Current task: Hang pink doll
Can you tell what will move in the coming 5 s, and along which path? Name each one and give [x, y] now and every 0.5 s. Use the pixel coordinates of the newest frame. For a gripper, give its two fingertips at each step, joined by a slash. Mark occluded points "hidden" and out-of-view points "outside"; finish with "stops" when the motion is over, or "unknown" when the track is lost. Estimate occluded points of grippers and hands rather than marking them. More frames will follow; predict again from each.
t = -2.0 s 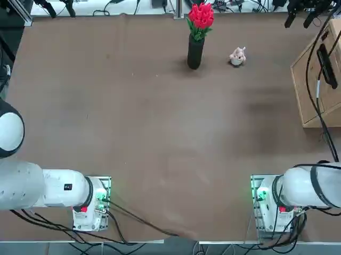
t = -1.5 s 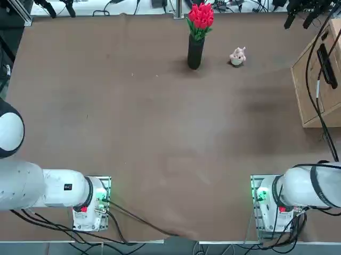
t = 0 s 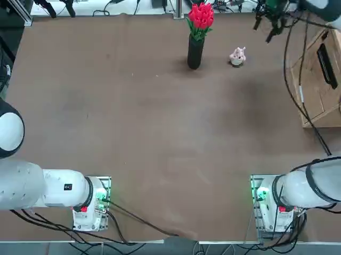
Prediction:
pink plush doll: [238, 57] [238, 57] [238, 57] [238, 57] [238, 57] [238, 57] [238, 57] [238, 57] [239, 57] [262, 44] [282, 36]
right gripper: [255, 29]/[267, 43] [236, 39]/[244, 53] [230, 46]/[237, 59] [229, 50]/[235, 63] [229, 52]/[235, 65] [230, 55]/[234, 65] [231, 57]/[233, 63] [232, 57]/[233, 63] [232, 56]/[234, 63] [254, 44]/[256, 50] [274, 36]/[276, 41]

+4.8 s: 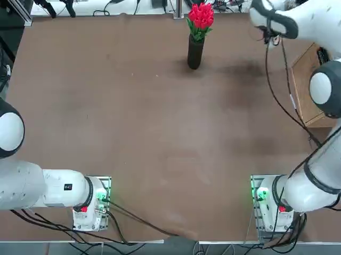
pink plush doll: [273, 38] [291, 35] [307, 35] [311, 40] [310, 41] [308, 41] [308, 43] [309, 43] [309, 43] [308, 45] [308, 46]
right gripper: [265, 38]/[267, 44] [283, 34]/[285, 39] [299, 33]/[300, 38] [303, 38]/[304, 43] [301, 40]/[302, 44] [299, 40]/[300, 45] [298, 41]/[299, 46] [299, 41]/[301, 46] [300, 41]/[302, 46] [299, 37]/[303, 48] [297, 28]/[306, 44]

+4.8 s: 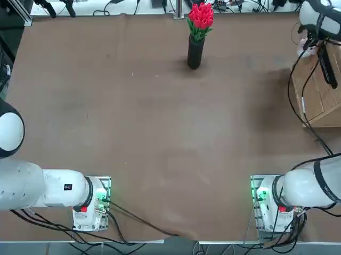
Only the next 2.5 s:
right gripper: [299, 33]/[304, 50] [295, 23]/[307, 38] [285, 21]/[303, 25] [286, 19]/[305, 19] [288, 20]/[307, 18] [288, 20]/[308, 18]

